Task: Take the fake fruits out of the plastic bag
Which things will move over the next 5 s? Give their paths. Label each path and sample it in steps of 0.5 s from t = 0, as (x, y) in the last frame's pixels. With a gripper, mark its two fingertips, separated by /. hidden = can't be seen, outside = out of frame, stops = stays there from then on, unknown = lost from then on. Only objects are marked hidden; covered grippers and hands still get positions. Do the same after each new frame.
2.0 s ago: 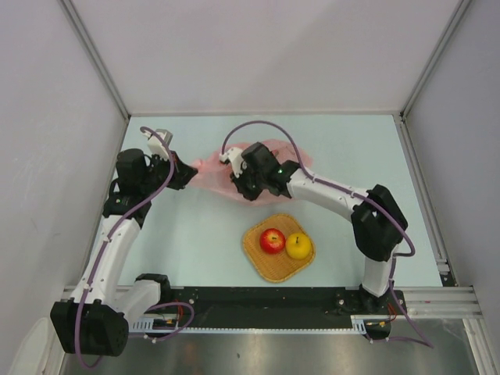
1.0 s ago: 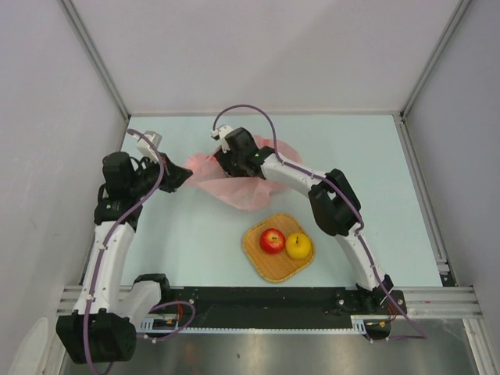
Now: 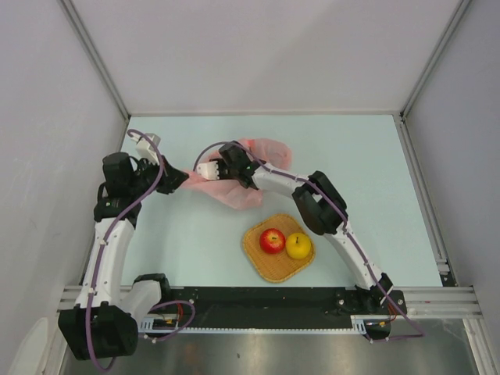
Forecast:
pink plastic bag: (242, 173) (239, 176) (238, 177) (225, 174) (219, 175) (217, 177) (218, 179) (221, 183) (219, 190) (216, 197) (215, 195)
dark round fruit: hidden (232, 177) (230, 174) hidden hidden hidden hidden (231, 181) (221, 190) (206, 202) (208, 200)
orange-yellow mango: hidden (223, 164) (225, 164) hidden hidden hidden (200, 176) (199, 179) (198, 182) stops
dark purple grape bunch: hidden (253, 167) (252, 168) (236, 170) hidden hidden hidden (228, 175) (227, 177) hidden (225, 190)
robot's left gripper: (188, 175)/(188, 175) (186, 174)/(186, 174) (183, 172)/(183, 172) (177, 147)/(177, 147) (177, 156)/(177, 156) (172, 161)/(172, 161) (172, 163)/(172, 163) (173, 168)/(173, 168) (164, 181)/(164, 181) (166, 188)/(166, 188) (171, 189)/(171, 189)
robot's right gripper: (226, 172)/(225, 163) (229, 164)/(230, 160) (232, 170)/(232, 167) (218, 169)/(223, 153) (202, 175)/(203, 155) (211, 190)/(212, 172) (213, 182)/(213, 181) (217, 149)/(217, 149) (202, 218)/(202, 216) (199, 182)/(201, 175) (197, 192)/(205, 176)

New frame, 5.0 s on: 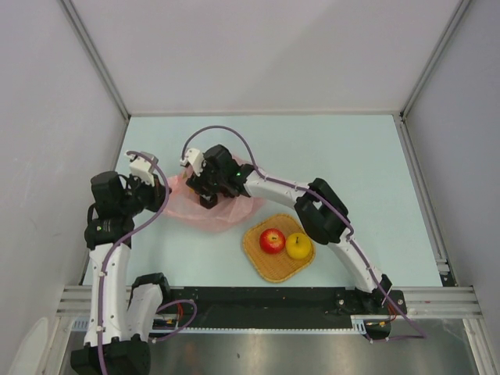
dark round fruit: (208, 200) (211, 202) (213, 204) (211, 203) (209, 201) (210, 199) (211, 196) (214, 183) (265, 188) (287, 226) (284, 229)
robot's left gripper: (171, 189)/(171, 189) (172, 189)/(172, 189) (172, 186)/(172, 186) (173, 178)/(173, 178) stops
robot's right gripper: (197, 192)/(205, 176) (202, 200)/(212, 183) (204, 196)/(206, 192) (203, 180)/(207, 170) (202, 207)/(208, 189) (206, 198)/(213, 180) (210, 196)/(212, 191) (212, 180)/(213, 177) (262, 178)/(263, 174) (290, 203)/(290, 202) (285, 198)/(287, 194)

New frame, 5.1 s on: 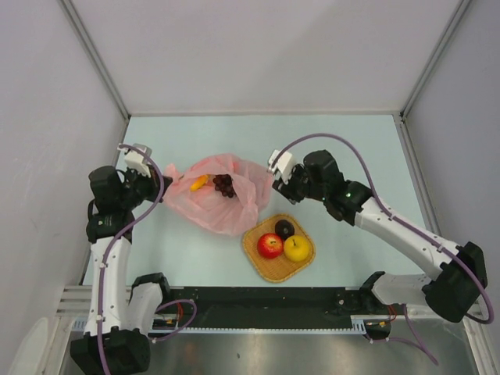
pink plastic bag: (220, 193) (218, 192) (217, 190) (217, 188) (215, 185) (213, 181) (213, 178) (213, 179) (207, 187) (204, 193) (210, 190)
orange-yellow mango: (200, 182) (200, 182) (199, 180) (198, 179) (197, 178) (196, 178) (194, 179) (191, 181) (186, 185) (183, 185) (186, 177)
dark purple grape bunch: (224, 185) (225, 186) (227, 187) (226, 186) (222, 183) (216, 178) (213, 174) (210, 174) (208, 183) (207, 189) (210, 180)
robot's left gripper: (171, 178)/(171, 178) (173, 178)/(173, 178) (171, 174)/(171, 174) (172, 199)/(172, 199) (172, 205)/(172, 205) (175, 206)/(175, 206) (174, 205)/(174, 205) (174, 205)/(174, 205) (155, 193)/(155, 193) (151, 192)/(151, 192) (163, 182)/(163, 182)
robot's right gripper: (276, 190)/(282, 179) (213, 181)/(216, 174) (200, 182)/(208, 173) (194, 180)/(209, 176) (195, 183)/(210, 183) (191, 174)/(206, 176) (193, 168)/(193, 168) (205, 166)/(205, 166) (179, 223)/(179, 223) (183, 194)/(185, 183) (181, 206)/(178, 191)

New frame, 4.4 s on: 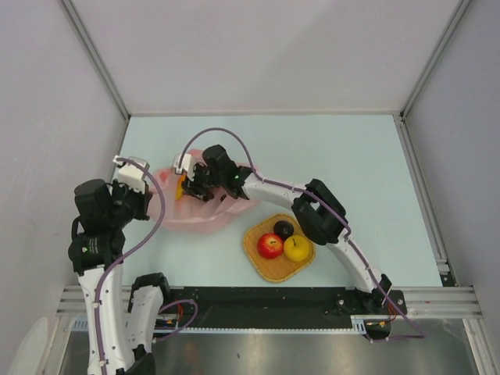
pink plastic bag: (203, 193) (209, 190) (214, 189) (215, 190) (215, 187) (218, 186) (212, 179) (220, 169) (221, 172) (210, 192) (204, 200)
orange-yellow mango: (183, 186) (185, 178) (187, 173) (194, 170) (211, 156) hidden (210, 168) (218, 162) (219, 165) (204, 183) (196, 191)
dark purple grape bunch: (206, 190) (210, 181) (212, 174) (213, 176) (216, 172) hidden (214, 184) (228, 173) (234, 168) hidden hidden
robot's left gripper: (151, 193)/(151, 193) (162, 182)/(162, 182) (170, 183)/(170, 183) (167, 184)/(167, 184) (143, 160)/(143, 160) (148, 135)/(148, 135) (156, 123)/(156, 123) (157, 130)/(157, 130) (158, 144)/(158, 144) (149, 178)/(149, 178) (144, 189)/(144, 189)
robot's right gripper: (183, 193)/(185, 182) (181, 206)/(178, 191) (174, 190)/(173, 186) (194, 192)/(194, 192) (202, 170)/(202, 170) (203, 169)/(203, 169) (191, 157)/(191, 157) (205, 144)/(205, 144) (208, 160)/(208, 160) (203, 202)/(206, 193) (205, 192)/(209, 182)

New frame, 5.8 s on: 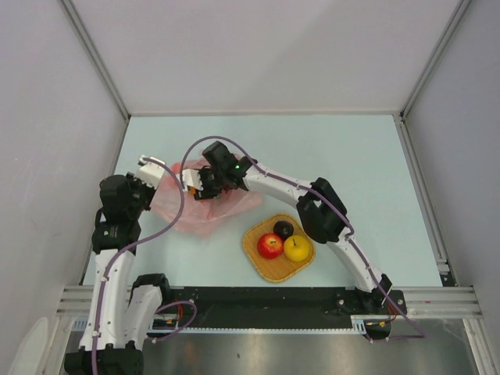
pink plastic bag: (205, 195) (205, 195) (206, 188) (208, 191) (211, 191) (213, 188) (211, 191) stops
orange-yellow mango: (197, 189) (193, 179) (190, 167) (196, 168) (201, 169) hidden (201, 175) (201, 177) (202, 177) hidden hidden
dark purple grape bunch: (224, 184) hidden (227, 168) hidden hidden (231, 178) (231, 177) (231, 176) (230, 175) (229, 175) hidden
robot's left gripper: (146, 184)/(146, 184) (151, 184)/(151, 184) (155, 187)/(155, 187) (156, 183)/(156, 183) (159, 187)/(159, 187) (161, 190)/(161, 190) (161, 188)/(161, 188) (160, 185)/(160, 185) (164, 186)/(164, 186) (167, 189)/(167, 189) (164, 186)/(164, 186)
robot's right gripper: (201, 197)/(198, 184) (205, 199)/(196, 183) (191, 179)/(189, 177) (209, 182)/(208, 180) (197, 182)/(193, 158) (208, 184)/(201, 168) (209, 185)/(200, 170) (204, 179)/(197, 164) (202, 182)/(192, 162) (199, 181)/(193, 172) (209, 177)/(204, 164)

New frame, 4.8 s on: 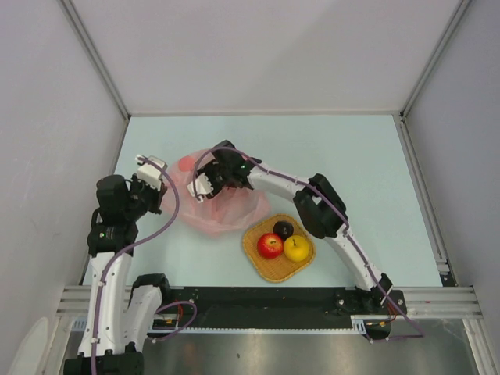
pink plastic bag: (214, 193) (214, 190) (214, 189) (215, 189) (216, 189) (216, 189) (218, 190) (220, 192) (223, 191) (216, 167) (220, 134)
orange-yellow mango: hidden hidden (241, 205) (269, 263) (274, 269) (277, 268) stops
robot's left gripper: (166, 187)/(166, 187) (162, 183)/(162, 183) (164, 180)/(164, 180) (168, 184)/(168, 184) (171, 194)/(171, 194) (173, 198)/(173, 198) (174, 200)/(174, 200) (181, 201)/(181, 201) (181, 198)/(181, 198) (167, 156)/(167, 156) (162, 157)/(162, 157)
robot's right gripper: (207, 184)/(201, 172) (208, 170)/(208, 155) (247, 206)/(247, 189) (279, 273)/(275, 256) (274, 270)/(272, 253) (280, 276)/(277, 260) (283, 277)/(281, 254) (266, 229)/(272, 207) (226, 199)/(230, 188) (249, 136)/(256, 128) (250, 141)/(258, 133)

